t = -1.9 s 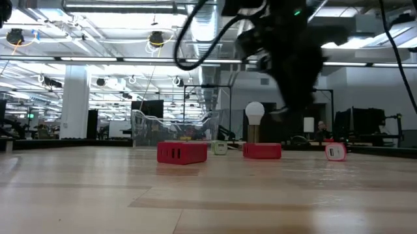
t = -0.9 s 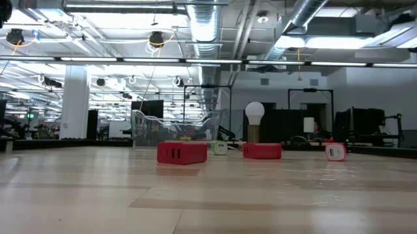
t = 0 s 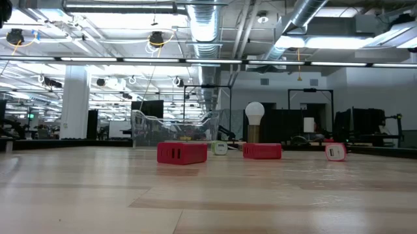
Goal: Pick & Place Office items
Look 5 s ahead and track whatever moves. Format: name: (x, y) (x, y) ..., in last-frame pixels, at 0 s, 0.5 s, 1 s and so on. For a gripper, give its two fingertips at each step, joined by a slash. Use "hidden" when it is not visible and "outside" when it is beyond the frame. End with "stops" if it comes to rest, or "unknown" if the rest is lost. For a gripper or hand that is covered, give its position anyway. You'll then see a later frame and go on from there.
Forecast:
robot's left gripper: outside outside outside outside outside outside outside outside outside (136, 18)/outside (166, 68)/(174, 60)
robot's right gripper: outside outside outside outside (352, 5)/(344, 14) (244, 55)/(258, 56) (201, 69)/(201, 74) (197, 105)/(190, 101) (215, 36)/(210, 45) outside outside

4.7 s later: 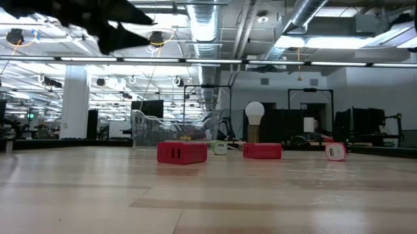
robot's left gripper: (150, 43)/(152, 25) (166, 96)/(176, 93) (160, 136)/(174, 130) (172, 133)/(188, 125) (174, 151)/(192, 149) (178, 149)/(194, 148) (180, 151)/(190, 150) (174, 136)/(191, 133) (183, 96)/(170, 98) (185, 124)/(152, 137) (194, 130)/(163, 143)

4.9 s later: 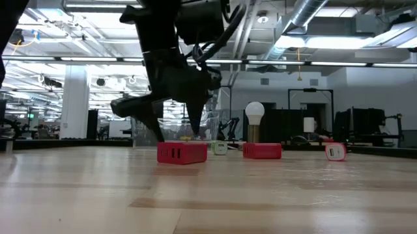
robot's left gripper: (194, 130)/(163, 142) (205, 131)/(176, 145) (203, 115)/(180, 127) (178, 121)/(151, 132) (187, 133)/(165, 147) (201, 142)/(186, 155) (200, 114)/(204, 116) (167, 130)/(174, 131) (164, 138)/(172, 136) (159, 158)/(163, 161) (165, 153)/(167, 154)

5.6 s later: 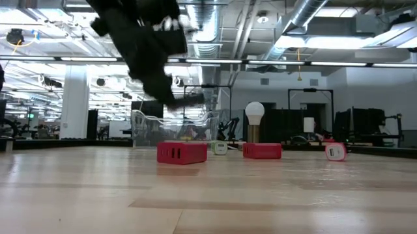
black marker: (185, 101) (176, 37) hidden hidden hidden hidden hidden hidden hidden hidden hidden
robot's left gripper: (174, 106)/(170, 100) (171, 22)/(147, 2) outside outside outside outside outside (219, 3)/outside (212, 20)/(201, 6) outside outside

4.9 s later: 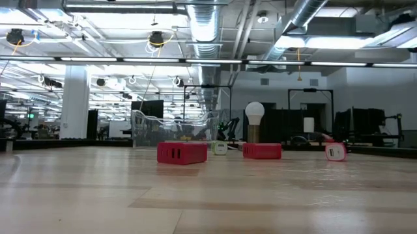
robot's right gripper: outside outside outside outside outside/(414, 13) outside/(395, 72) outside/(410, 102) outside outside outside (269, 3)/(266, 9)

